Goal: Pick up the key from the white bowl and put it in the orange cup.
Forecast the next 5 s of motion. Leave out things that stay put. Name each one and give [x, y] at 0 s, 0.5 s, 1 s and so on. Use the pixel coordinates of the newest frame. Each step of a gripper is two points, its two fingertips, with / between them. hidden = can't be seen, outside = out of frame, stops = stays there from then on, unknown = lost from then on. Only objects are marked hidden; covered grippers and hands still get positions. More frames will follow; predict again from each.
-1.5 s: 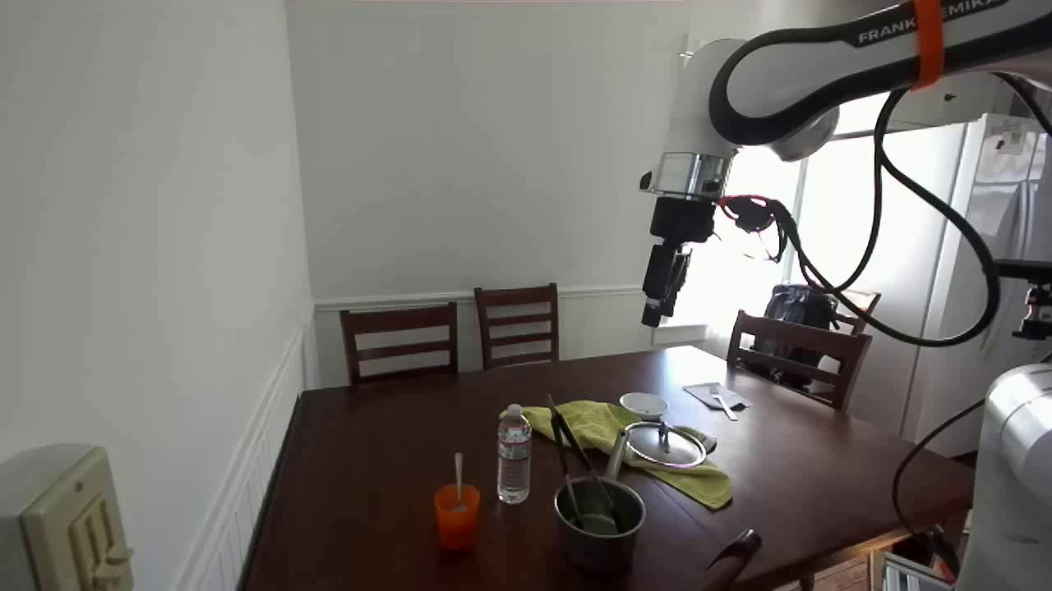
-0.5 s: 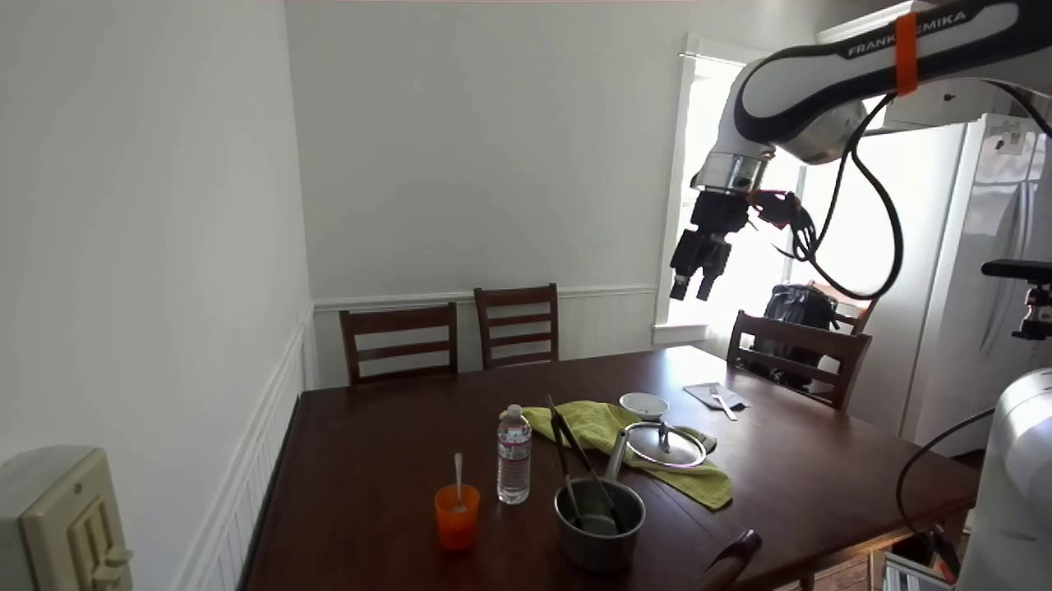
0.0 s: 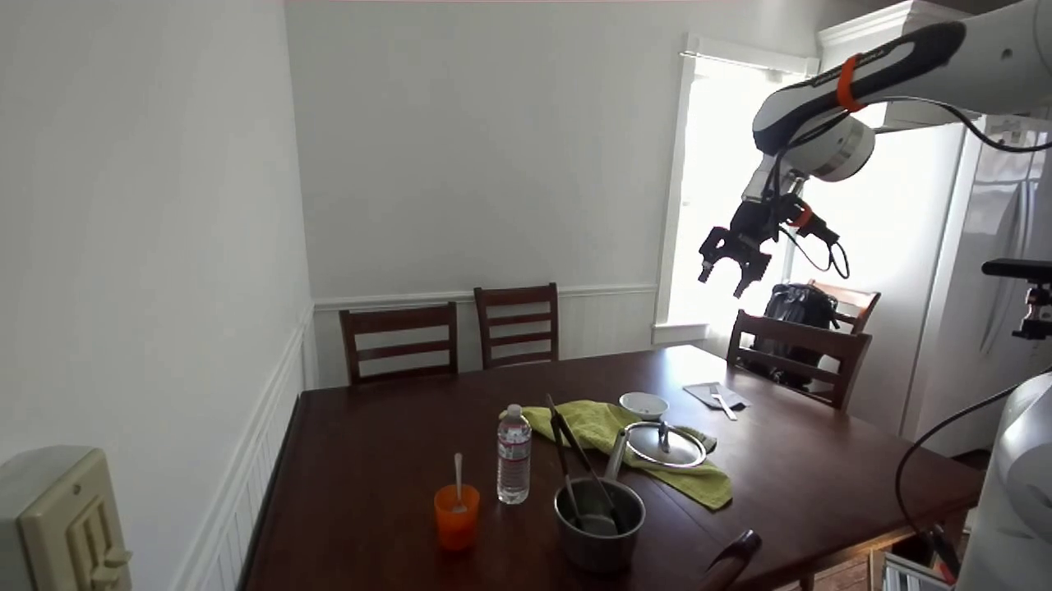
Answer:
gripper: [735, 299]/[703, 285] [723, 297]/[689, 281] [720, 293]/[687, 277] [724, 297]/[691, 286] [707, 305]/[674, 308] [714, 312]/[685, 322] [702, 313]/[679, 329] [670, 345]/[653, 359] [668, 373]/[655, 385] [664, 377]/[661, 390] [647, 380]/[653, 392]

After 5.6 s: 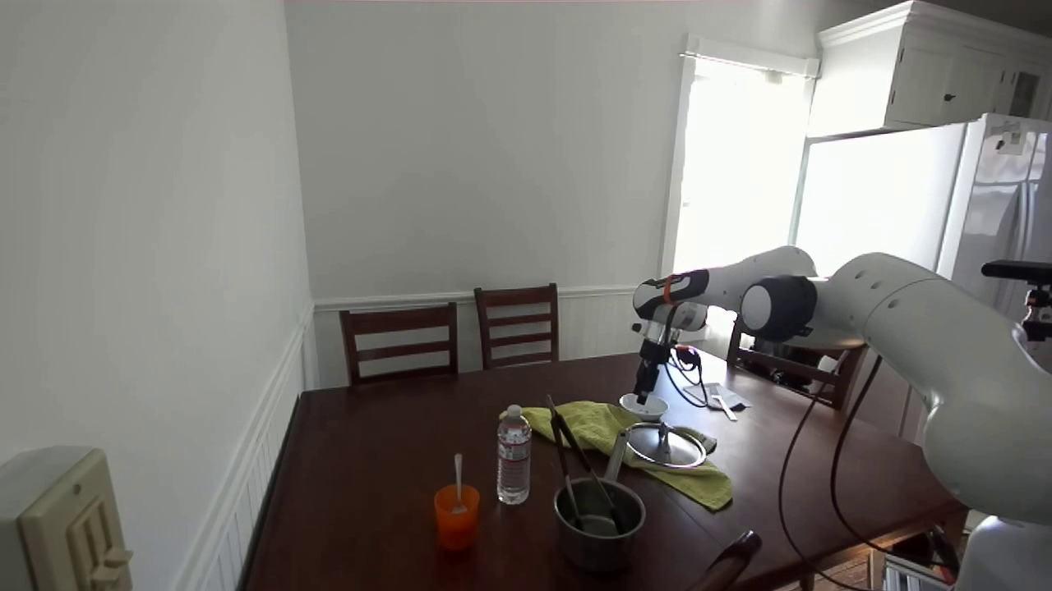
small metal key: [641, 409] [641, 409] [641, 409] [641, 409] [641, 409] [640, 409] [640, 409] [635, 390] [615, 384] [586, 396] [567, 400]
gripper: [639, 395]/[642, 403] [639, 395]/[640, 403] [647, 395]/[643, 402] [653, 395]/[648, 403] [648, 402]/[643, 410] [647, 410]/[645, 416] [646, 412]/[646, 413] [643, 390]/[643, 390] [628, 381]/[629, 382] [585, 401]/[586, 402] [584, 408]/[585, 409]

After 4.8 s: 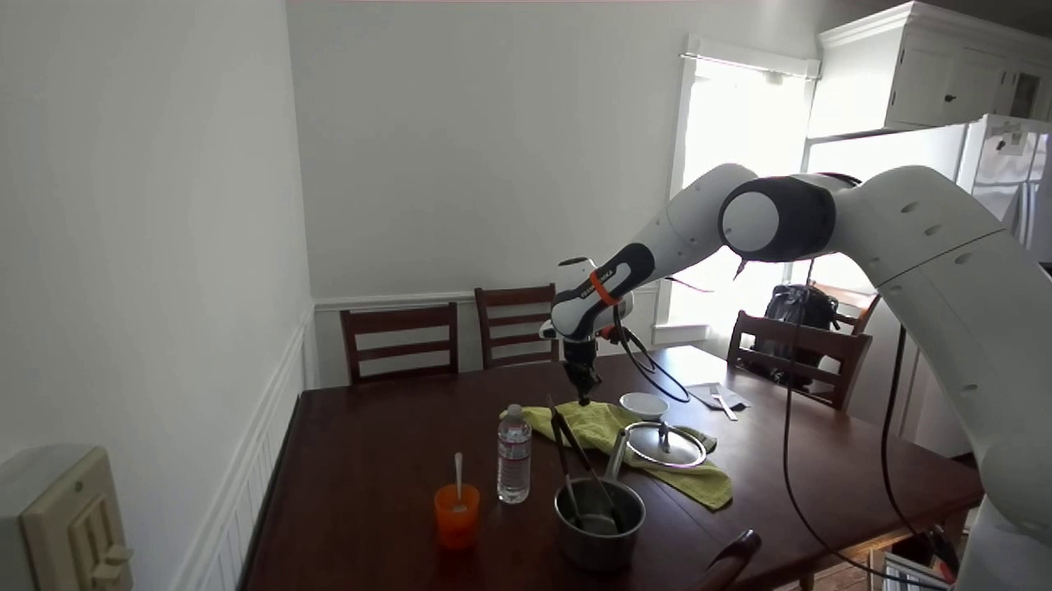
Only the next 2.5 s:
small metal key: [577, 404] [552, 395] [516, 373] [495, 374] [491, 397] [490, 407]
gripper: [584, 402]/[585, 403] [562, 397]/[562, 398] [530, 362]/[531, 363] [497, 376]/[499, 376] [511, 399]/[513, 400] [489, 424]/[491, 425]

